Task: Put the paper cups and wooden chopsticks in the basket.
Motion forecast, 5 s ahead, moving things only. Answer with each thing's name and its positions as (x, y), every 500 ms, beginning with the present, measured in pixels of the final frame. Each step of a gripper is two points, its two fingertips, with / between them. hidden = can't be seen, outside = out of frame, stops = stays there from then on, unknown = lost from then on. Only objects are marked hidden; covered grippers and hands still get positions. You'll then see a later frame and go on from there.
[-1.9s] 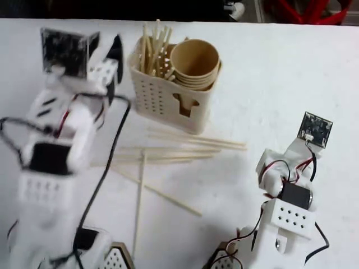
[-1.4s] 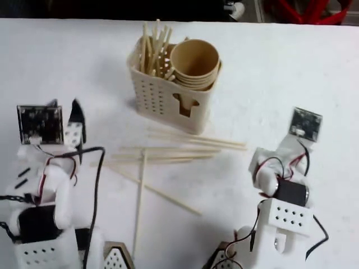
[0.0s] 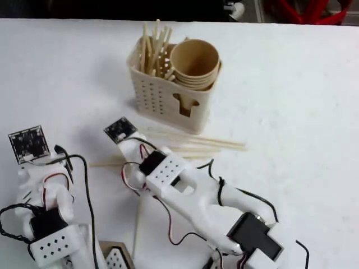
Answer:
wooden chopstick: (140, 203) (140, 205) (144, 183) (149, 161) (138, 92) (138, 45) (147, 46) (151, 64) (152, 73) stops
wooden chopstick: (156, 191) hidden hidden (174, 168) (150, 101) (141, 48) (150, 44) (153, 56) stops
right gripper: (136, 182)/(151, 169) (136, 185)/(146, 177) (140, 167)/(148, 160) (144, 149)/(150, 144) (134, 81)/(142, 79) (134, 24)/(144, 22) (143, 6)/(157, 4) (146, 4)/(167, 3) (160, 38)/(169, 38) (159, 117)/(165, 111) (153, 160)/(162, 146)

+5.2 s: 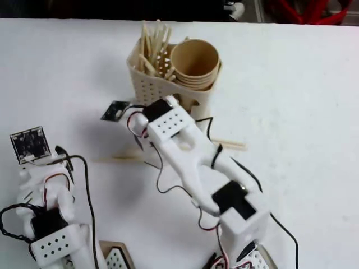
wooden chopstick: (141, 161) (141, 161) (147, 154) (148, 155) (144, 155) stops
wooden chopstick: (162, 157) (162, 157) (165, 157) (158, 157) (137, 103) (146, 88) (155, 74) (159, 72) stops
right gripper: (149, 165)/(156, 150) (148, 164)/(154, 151) (150, 155)/(153, 150) (144, 152)/(148, 147) (130, 101)/(136, 98) (142, 74)/(153, 70) (154, 46)/(170, 43) (163, 76)/(178, 72) (165, 143)/(176, 132) (163, 170)/(172, 157) (152, 167)/(161, 153)

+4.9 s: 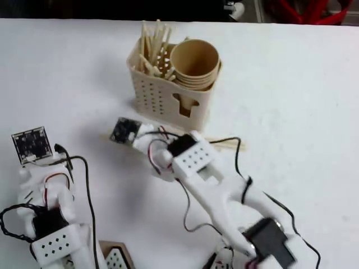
wooden chopstick: (144, 155) (144, 155) (144, 155) (139, 137) (137, 115) (148, 75) (159, 35) (160, 30) (161, 42) (161, 54) (160, 65)
right gripper: (156, 169)/(164, 155) (138, 160)/(146, 148) (137, 155)/(141, 150) (135, 138)/(140, 133) (135, 116)/(141, 112) (144, 73)/(153, 71) (152, 31)/(164, 31) (154, 28)/(163, 27) (157, 34)/(168, 29) (169, 60)/(179, 56) (184, 92)/(190, 89)

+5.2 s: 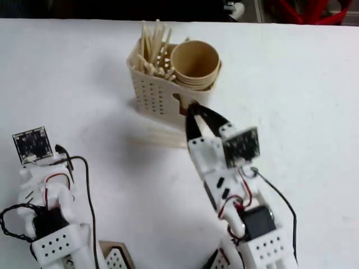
wooden chopstick: (173, 145) (173, 145) (173, 145) (173, 145) (173, 145) (173, 145) (173, 145) (173, 145) (173, 145) (173, 145) (169, 161)
wooden chopstick: (197, 142) (197, 142) (197, 142) (197, 142) (197, 142) (197, 142) (197, 142) (197, 142) (197, 146) (197, 149) (190, 168)
wooden chopstick: (196, 137) (196, 137) (196, 137) (196, 137) (196, 137) (196, 137) (196, 137) (196, 137) (196, 143) (196, 144) (190, 163)
left gripper: (40, 148)/(56, 145) (73, 141)/(87, 145) (107, 133)/(118, 146) (133, 130)/(141, 148) (148, 133)/(151, 154) (161, 132)/(161, 155) (171, 129)/(169, 151) (176, 131)/(173, 152) (177, 140)/(174, 150) (177, 141)/(175, 147) (173, 160)/(172, 166)
right gripper: (190, 105)/(195, 103) (224, 106)/(229, 105) (259, 107)/(264, 107) (280, 108)/(285, 109) stops

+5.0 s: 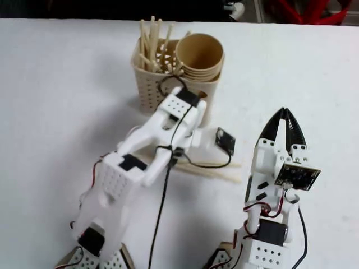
wooden chopstick: (169, 161) (156, 164) (130, 160) (130, 137) (131, 125) (132, 109) (136, 96) (128, 65) (141, 51) (154, 29) (149, 49)
wooden chopstick: (190, 168) (173, 170) (146, 159) (151, 136) (154, 119) (152, 106) (150, 99) (134, 65) (147, 40) (160, 26) (160, 39)
wooden chopstick: (190, 163) (172, 165) (144, 156) (149, 134) (153, 118) (150, 106) (147, 101) (132, 66) (145, 41) (158, 26) (155, 38)
left gripper: (173, 160)/(172, 166) (150, 164)/(149, 170) (124, 158)/(125, 164) (119, 143)/(122, 149) (122, 132)/(127, 137) (124, 120)/(131, 124) (125, 115)/(134, 119) (122, 83)/(136, 86) (137, 55)/(154, 59) (151, 28)/(166, 31) (150, 30)/(165, 33)

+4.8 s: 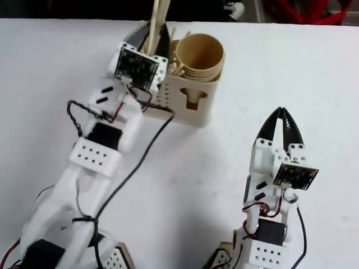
wooden chopstick: (154, 25) (141, 84) (139, 119) (144, 148) (173, 151) (173, 151) (173, 151) (169, 152) (163, 154) (163, 106) (158, 34)
wooden chopstick: (159, 25) (163, 59) stops
wooden chopstick: (157, 25) (151, 57) (153, 62) (154, 66) (154, 66) (154, 66) (154, 66) (154, 66) (154, 66) (154, 66) hidden
left gripper: (150, 21)/(165, 23) (150, 44)/(166, 48) (139, 61)/(159, 68) (126, 80)/(149, 90) (118, 109)/(138, 120) (150, 133)/(161, 154) (171, 137)/(174, 159) (173, 142)/(174, 158) (166, 150)/(167, 157) (159, 106)/(162, 110) (162, 19)/(170, 20)
right gripper: (279, 107)/(284, 108) (279, 107)/(284, 108) (279, 107)/(284, 108) (279, 107)/(284, 108) (281, 107)/(286, 108) (288, 108)/(293, 108) (294, 108)/(299, 109) stops

